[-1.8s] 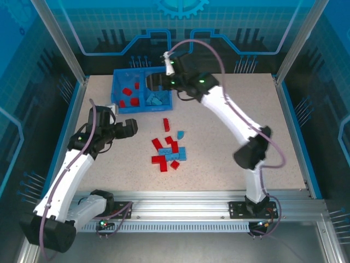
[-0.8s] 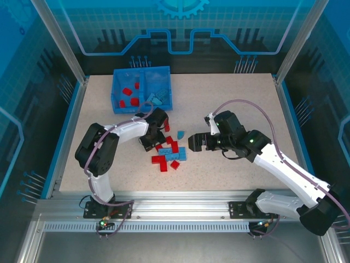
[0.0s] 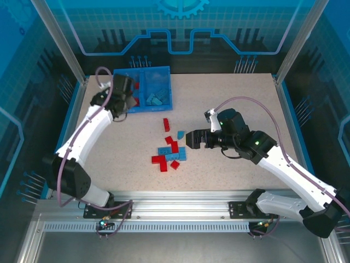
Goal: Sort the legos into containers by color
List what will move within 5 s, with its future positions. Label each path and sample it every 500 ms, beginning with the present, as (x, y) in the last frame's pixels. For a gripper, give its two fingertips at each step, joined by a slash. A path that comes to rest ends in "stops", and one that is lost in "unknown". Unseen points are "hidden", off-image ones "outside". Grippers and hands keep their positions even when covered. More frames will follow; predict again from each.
robot's left gripper: (121, 105)/(127, 102) (124, 89)/(129, 86) (124, 94)/(134, 89) (137, 94)/(152, 92) (129, 121)/(146, 128) (130, 120)/(149, 132) (131, 121)/(150, 132) (131, 121)/(149, 132) (130, 121)/(149, 132) (116, 117)/(137, 124) (115, 117)/(136, 123)
robot's right gripper: (187, 138)/(204, 136) (191, 137)/(208, 135) (195, 138)/(212, 136) (184, 136)/(203, 135) (167, 127)/(184, 125) (170, 132)/(182, 131) (172, 135)/(184, 134) (175, 137)/(182, 136) (175, 132)/(180, 132) (159, 92)/(164, 91) (151, 83)/(155, 81)

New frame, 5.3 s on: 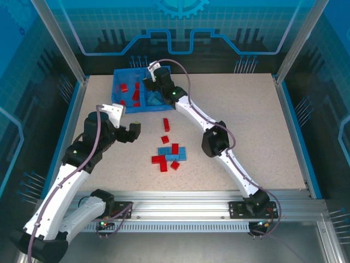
long red lego brick: (166, 125) (166, 125) (166, 125) (166, 125) (166, 125) hidden hidden hidden (129, 101) hidden (129, 101)
robot's left gripper: (115, 118)/(137, 123) (112, 118)/(134, 122) (129, 121)/(147, 117) (159, 124)/(174, 121) (162, 128)/(169, 126) (160, 121)/(164, 120) (127, 85)/(130, 83) (125, 97)/(132, 93) (126, 88)/(134, 83) (136, 109)/(146, 108) (138, 126)/(155, 134)
robot's right gripper: (146, 79)/(160, 73) (151, 73)/(170, 64) (196, 136)/(214, 130) (212, 155)/(229, 156) (214, 154)/(231, 156) (204, 151)/(221, 151) (200, 149)/(217, 149) (200, 151)/(216, 150) (195, 145)/(213, 143) (186, 149)/(205, 145) (173, 153)/(192, 147)

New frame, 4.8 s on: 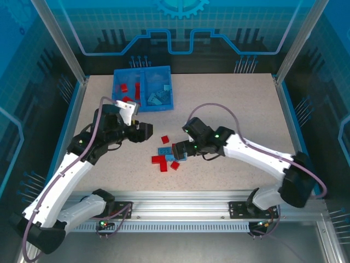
small rounded blue lego: (167, 88) (167, 88) (167, 88) (167, 88) (167, 88) (167, 88) hidden hidden hidden (165, 81) (165, 81)
blue rectangular lego brick: (182, 153) (182, 153) (182, 154) (185, 155) (186, 154) hidden hidden hidden (159, 86) stops
robot's left gripper: (138, 122)/(152, 126) (137, 126)/(154, 135) (136, 126)/(153, 136) (136, 126)/(153, 136) (135, 126)/(152, 136) (130, 125)/(148, 136) (127, 124)/(146, 134) (119, 122)/(139, 130) (118, 123)/(138, 128) (131, 132)/(150, 131) (150, 164)/(165, 163)
robot's right gripper: (177, 152)/(196, 148) (177, 154)/(190, 150) (177, 155)/(189, 152) (180, 157)/(191, 154) (185, 155)/(191, 153) (164, 106)/(170, 104) (159, 84)/(165, 83) (148, 80)/(160, 77) (153, 74)/(170, 67) (197, 141)/(213, 132) (205, 146)/(223, 140)

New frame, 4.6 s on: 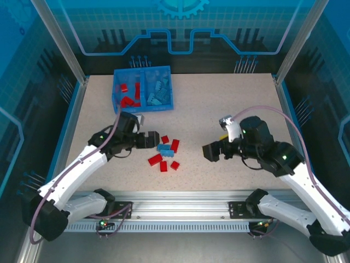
red rectangular lego brick: (164, 166) hidden hidden hidden hidden hidden (127, 91) hidden (127, 91) stops
robot's left gripper: (138, 139)/(156, 138) (151, 167)/(165, 166) (159, 167)/(169, 167) (160, 161)/(167, 160) (140, 104)/(146, 102) (128, 87)/(133, 84) (126, 89)/(134, 84) (117, 95)/(132, 95) (123, 128)/(140, 139) (125, 126)/(142, 137) (125, 126)/(142, 137)
robot's right gripper: (203, 147)/(219, 139) (204, 147)/(222, 140) (201, 149)/(217, 143) (196, 153)/(212, 147) (199, 147)/(215, 142) (209, 147)/(225, 143) (208, 147)/(225, 143) (172, 155)/(189, 145) (161, 159)/(171, 147) (165, 161)/(170, 154) (169, 158)/(171, 156)

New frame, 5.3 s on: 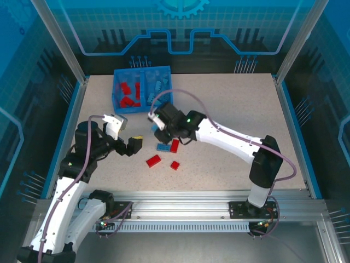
blue rectangular lego brick: (157, 129) (156, 97) hidden (152, 89) stops
small red square lego: hidden (165, 140) (165, 140) (165, 140) (165, 140) (165, 140) (165, 140) (163, 134) hidden (132, 94) (132, 97)
robot's left gripper: (125, 126)/(142, 137) (126, 126)/(143, 137) (126, 126)/(143, 136) (122, 125)/(140, 133) (128, 128)/(146, 126) (156, 136)/(170, 132) (159, 141)/(169, 138) (161, 138)/(167, 137) (138, 93)/(144, 91) (127, 90)/(132, 88) (126, 94)/(133, 89)
robot's right gripper: (159, 135)/(162, 133) (151, 90)/(154, 88) (148, 88)/(156, 83) (149, 81)/(165, 74) (178, 140)/(194, 129) (193, 149)/(211, 141) (196, 150)/(214, 142) (194, 151)/(211, 144) (197, 149)/(216, 142) (202, 149)/(220, 144) (201, 149)/(219, 143)

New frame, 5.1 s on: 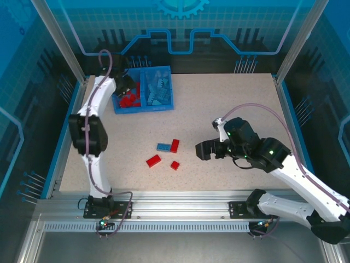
blue rectangular lego brick: (164, 147) (164, 147) hidden hidden hidden (151, 98) (151, 96) (151, 94) stops
robot's left gripper: (124, 93)/(132, 88) (119, 103)/(130, 100) (123, 125)/(141, 132) (125, 123)/(142, 132) (123, 121)/(141, 131) (118, 121)/(137, 130) (119, 120)/(138, 128) (118, 120)/(137, 127) (120, 122)/(139, 125) (152, 128)/(170, 129) (166, 141)/(181, 141)
robot's right gripper: (198, 148)/(216, 143) (173, 153)/(188, 139) (162, 154)/(171, 139) (165, 152)/(169, 144) (162, 139)/(165, 134) (151, 96)/(156, 92) (153, 89)/(158, 86) (146, 81)/(162, 71) (172, 112)/(189, 97) (196, 158)/(212, 148) (200, 164)/(217, 156)

